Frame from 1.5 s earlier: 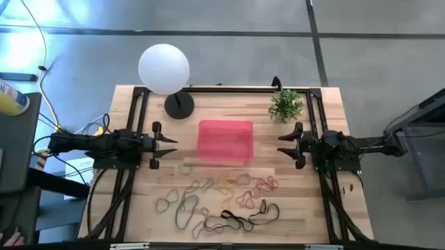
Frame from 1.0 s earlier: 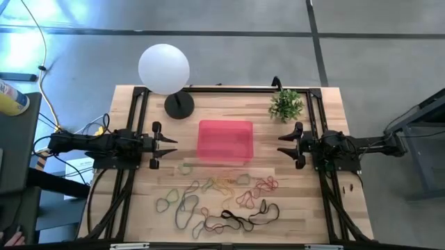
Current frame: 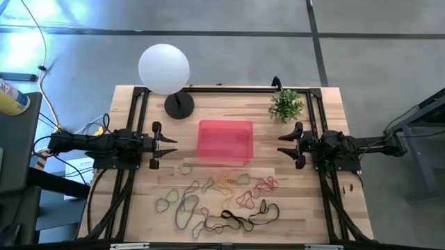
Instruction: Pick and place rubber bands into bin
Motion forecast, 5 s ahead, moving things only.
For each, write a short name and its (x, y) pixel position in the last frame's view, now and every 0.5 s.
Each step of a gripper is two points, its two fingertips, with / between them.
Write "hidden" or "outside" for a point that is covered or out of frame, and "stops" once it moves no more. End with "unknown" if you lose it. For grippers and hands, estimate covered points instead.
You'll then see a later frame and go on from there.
robot's left gripper: (178, 144)/(178, 150) (178, 144)/(178, 150) (178, 141)/(177, 147) (178, 138)/(177, 142) (174, 158)/(172, 162) stops
robot's right gripper: (277, 149)/(277, 139) (277, 149)/(277, 139) (277, 148)/(277, 139) (288, 134)/(283, 130) (297, 130)/(290, 127) (267, 161)/(266, 155) (260, 182)/(262, 173) (273, 183)/(276, 174) (275, 185)/(278, 177) (276, 188)/(277, 182) (274, 191)/(276, 185)

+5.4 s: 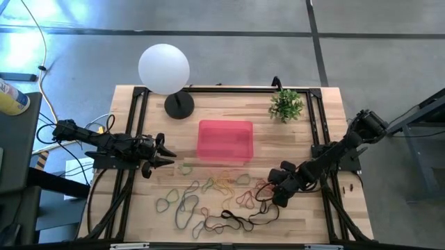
red rubber band: (266, 185) (267, 186) (266, 187) (260, 178) (257, 167) (258, 160) (250, 151) (244, 141) (240, 135) stops
red rubber band: (246, 199) (246, 199) (246, 199) (246, 192) (246, 184) stops
robot's right gripper: (273, 189)/(274, 184) (274, 189)/(274, 186) (277, 185)/(277, 185) (262, 161)/(262, 161) (257, 153)/(257, 153) (257, 142)/(257, 142) (239, 130)/(239, 130) (236, 126)/(236, 126) (242, 127)/(242, 127) (242, 136)/(243, 129) (244, 154)/(245, 146)

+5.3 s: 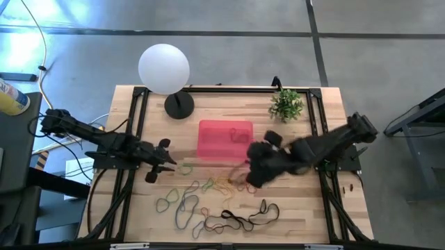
small light green rubber band: (185, 169) hidden hidden hidden hidden hidden hidden hidden (214, 138) stops
robot's left gripper: (176, 166)/(174, 171) (182, 168)/(178, 172) (183, 169)/(179, 173) (178, 170)/(178, 171) (185, 172)/(185, 172) (209, 157)/(209, 157) (211, 130)/(211, 130) (212, 132)/(212, 132) (212, 129)/(211, 133) (210, 147)/(206, 153) (196, 156)/(192, 161)
robot's right gripper: (248, 161)/(252, 153) (261, 170)/(265, 163) (265, 173)/(269, 166) (266, 173)/(269, 166) (266, 173)/(269, 165) (266, 171)/(270, 164) (266, 170)/(270, 163) (265, 172)/(268, 165) (264, 172)/(268, 165) (270, 197)/(273, 191) (271, 212)/(274, 206)

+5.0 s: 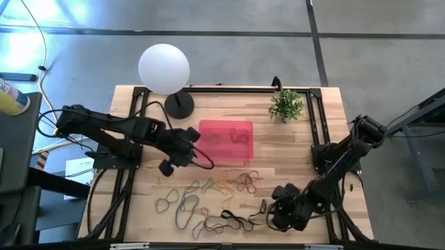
large black rubber band: (265, 215) (265, 215) (265, 215) (265, 215) (265, 213) (263, 206) (261, 199) (257, 189) (244, 166) (231, 144) (233, 142)
small black rubber band: (264, 206) (264, 206) (264, 206) (264, 206) (263, 206) (261, 204) (259, 202) (257, 200) stops
robot's right gripper: (271, 212)/(274, 206) (278, 207)/(279, 200) (275, 208)/(276, 202) (274, 206)/(275, 200) (272, 207)/(272, 200) (273, 206)/(273, 202) (270, 194)/(270, 194) (257, 170)/(257, 170) (244, 137)/(244, 137) (236, 127)/(236, 127) (236, 131)/(236, 131)

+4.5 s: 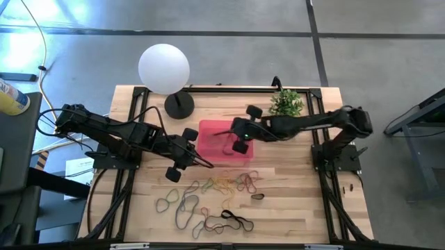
robot's left gripper: (201, 158)/(198, 164) (201, 158)/(198, 164) (200, 158)/(198, 164) (179, 178)/(175, 183) (176, 187)/(173, 192) (173, 185)/(170, 189) (177, 187)/(174, 191) (177, 189)/(174, 193) (176, 189)/(176, 189) (191, 175)/(191, 175) (206, 145)/(206, 145)
robot's right gripper: (236, 127)/(236, 127) (236, 131)/(236, 131) (237, 142)/(239, 134) (252, 170)/(252, 161) (263, 178)/(267, 168) (267, 184)/(271, 175) (267, 184)/(271, 174) (268, 183)/(272, 174) stops

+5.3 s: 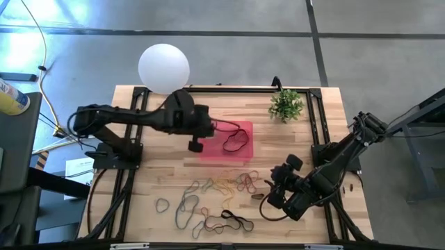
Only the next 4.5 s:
robot's left gripper: (210, 130)/(210, 130) (214, 137)/(214, 137) (217, 134)/(215, 139) (214, 147)/(211, 153) (194, 140)/(193, 146) (188, 138)/(186, 145) stops
robot's right gripper: (265, 178)/(270, 169) (264, 178)/(269, 169) (264, 177)/(269, 168) (264, 204)/(265, 195) (260, 205)/(260, 198) (259, 203)/(259, 197) (259, 201)/(259, 197) (253, 194)/(253, 194) (243, 156)/(243, 156) (238, 137)/(239, 136)

